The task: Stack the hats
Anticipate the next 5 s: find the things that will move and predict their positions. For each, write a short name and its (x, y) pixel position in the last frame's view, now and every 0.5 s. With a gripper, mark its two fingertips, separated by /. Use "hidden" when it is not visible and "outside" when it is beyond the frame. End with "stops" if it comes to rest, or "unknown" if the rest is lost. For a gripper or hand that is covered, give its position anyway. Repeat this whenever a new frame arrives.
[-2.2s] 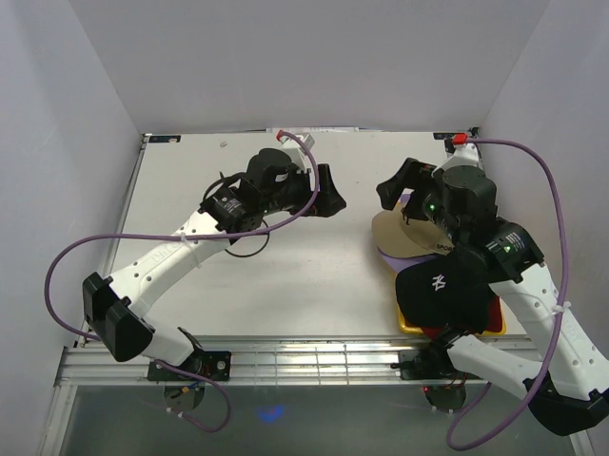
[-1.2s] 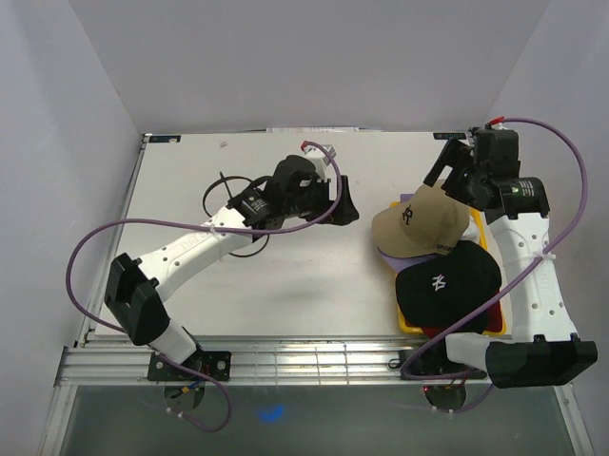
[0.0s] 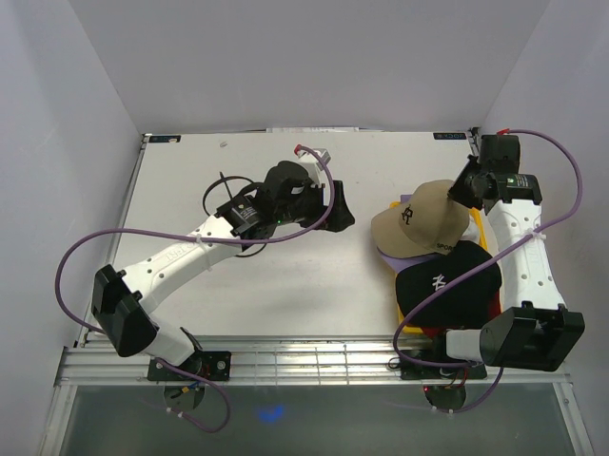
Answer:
tan baseball cap: (422, 220) (421, 220) (421, 219) (424, 211) (433, 175) (372, 197) (330, 232) stops
robot's left gripper: (326, 215)/(353, 220) (324, 214)/(352, 219) (324, 215)/(352, 219) (322, 217)/(350, 222) (314, 196)/(344, 199) (266, 138)/(300, 133) (205, 119)/(237, 109) (282, 193)/(314, 192) (292, 271)/(319, 263) (297, 286)/(315, 268) (304, 277)/(315, 260)
robot's right gripper: (451, 195)/(452, 196) (443, 191)/(461, 202) (448, 191)/(453, 194) (449, 187)/(452, 189) (455, 137)/(458, 138) (385, 116)/(385, 116) (346, 126)/(348, 126) (327, 192)/(347, 192) (334, 194)/(355, 194) (329, 199)/(348, 200) (330, 208)/(346, 209)

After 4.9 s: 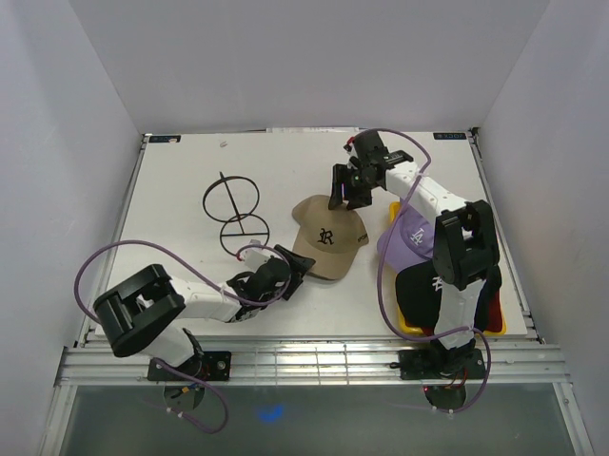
tan baseball cap: (329, 236) (328, 236) (334, 224) (334, 176) (279, 145) (235, 158) (227, 182) (227, 196) (231, 209) stops
robot's left gripper: (301, 278)/(313, 260) (309, 270)/(313, 264) (316, 252)/(316, 252) (328, 212)/(328, 212) (277, 169)/(277, 169) (224, 199)/(224, 199) (219, 215)/(219, 215) (225, 235)/(225, 235) (225, 245)/(225, 245) (227, 261)/(225, 251) (228, 270)/(226, 252)
robot's right gripper: (330, 207)/(346, 209) (331, 208)/(346, 209) (339, 198)/(357, 200) (360, 117)/(388, 126) (358, 124)/(383, 135) (333, 154)/(359, 162) (323, 165)/(349, 171) (322, 170)/(348, 176) (322, 177)/(348, 183) (321, 181)/(347, 186) (321, 184)/(347, 189)

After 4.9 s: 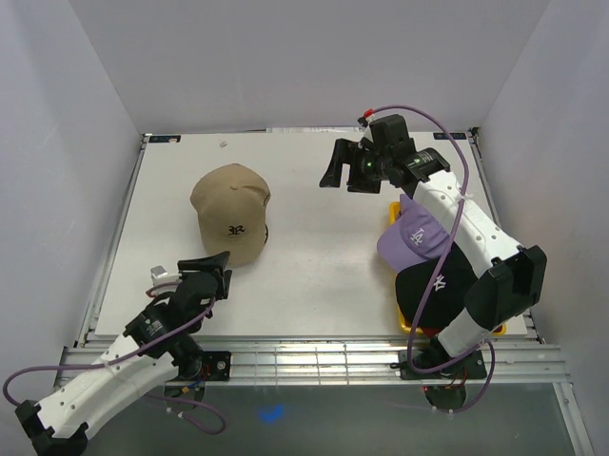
robot's left gripper: (228, 269)/(226, 252) (227, 274)/(227, 253) (234, 224)/(244, 206) (329, 210)/(346, 203) (383, 284)/(399, 282) (389, 298)/(405, 295) (398, 297)/(413, 292) (402, 297)/(414, 293) (410, 294)/(412, 293) (417, 291)/(418, 291) (415, 288)/(415, 288)
robot's right gripper: (321, 184)/(347, 189) (321, 186)/(347, 191) (329, 171)/(356, 175) (398, 147)/(430, 156) (396, 159)/(428, 168) (391, 161)/(424, 170) (388, 165)/(419, 172) (387, 166)/(418, 173) (387, 167)/(417, 174) (386, 166)/(417, 173) (392, 150)/(423, 157)

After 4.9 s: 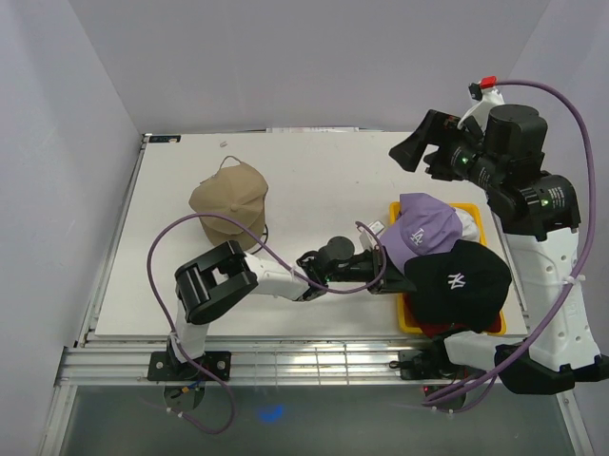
black NY baseball cap: (458, 285) (444, 243) (380, 194) (285, 154) (220, 143) (219, 156) (224, 156) stops
robot's left gripper: (415, 289)/(416, 289) (402, 259)/(402, 258) (352, 224)/(352, 224) (262, 191)/(262, 191) (213, 187)/(212, 187) (216, 198)/(216, 197) (220, 197)/(219, 196) (221, 196)/(221, 196) (223, 196)/(223, 196) stops
robot's right gripper: (392, 150)/(423, 157) (398, 142)/(429, 149) (415, 129)/(446, 139) (347, 128)/(371, 139) (304, 154)/(325, 164) (262, 178)/(275, 190) (248, 176)/(259, 191) (245, 182)/(255, 195) (245, 186)/(254, 199) (246, 183)/(248, 191) (247, 175)/(247, 175)

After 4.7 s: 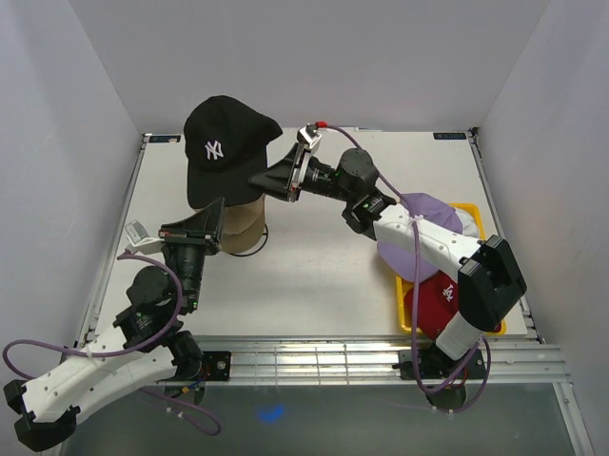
black NY baseball cap: (228, 151) (223, 155) (229, 135) (248, 113) (278, 102) (288, 104) (295, 104) (277, 96) (236, 99) (211, 116) (208, 125)
robot's left gripper: (224, 198)/(224, 198) (229, 203)/(230, 196) (217, 210)/(219, 198) (206, 185)/(217, 172) (199, 189)/(215, 183) (241, 165)/(291, 160) (173, 77)/(215, 58) (177, 161)/(179, 143) (193, 154)/(185, 143) (195, 158)/(187, 146) (192, 158)/(189, 154)
robot's right gripper: (247, 181)/(248, 184) (244, 174)/(244, 175) (240, 158)/(240, 158) (270, 133)/(270, 133) (305, 124)/(305, 124) (312, 125)/(312, 125) (318, 126)/(318, 126) (310, 114)/(310, 114) (262, 124)/(262, 124) (239, 133)/(239, 133) (244, 149)/(244, 149)

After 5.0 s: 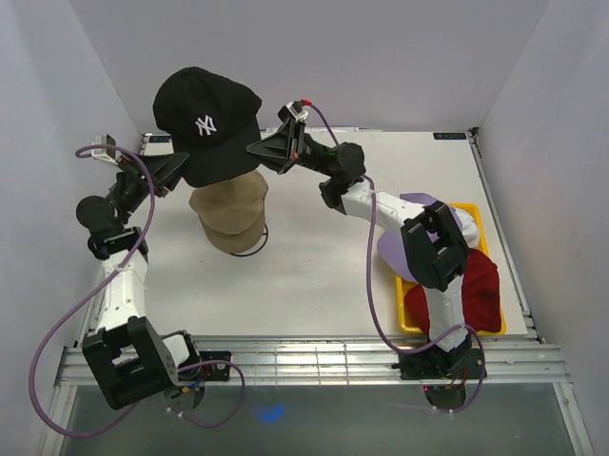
black NY baseball cap: (208, 125) (221, 149) (224, 168) (227, 184) (229, 197) (230, 207) (231, 215) (231, 219) stops
robot's left gripper: (192, 158)/(189, 155) (198, 176)/(197, 173) (204, 195)/(203, 193) (208, 207)/(208, 206) (214, 221)/(214, 220) (215, 232)/(216, 230) (216, 241)/(217, 240) (218, 250)/(218, 248) (216, 253)/(217, 251) (212, 260)/(216, 251) (210, 271)/(217, 256)
robot's right gripper: (244, 150)/(244, 150) (251, 176)/(251, 176) (256, 196)/(256, 196) (259, 210)/(259, 210) (263, 220)/(263, 220) (263, 229)/(263, 229) (263, 237)/(263, 237) (263, 245)/(263, 245) (262, 248)/(262, 248) (260, 248)/(262, 249) (259, 254)/(267, 259)

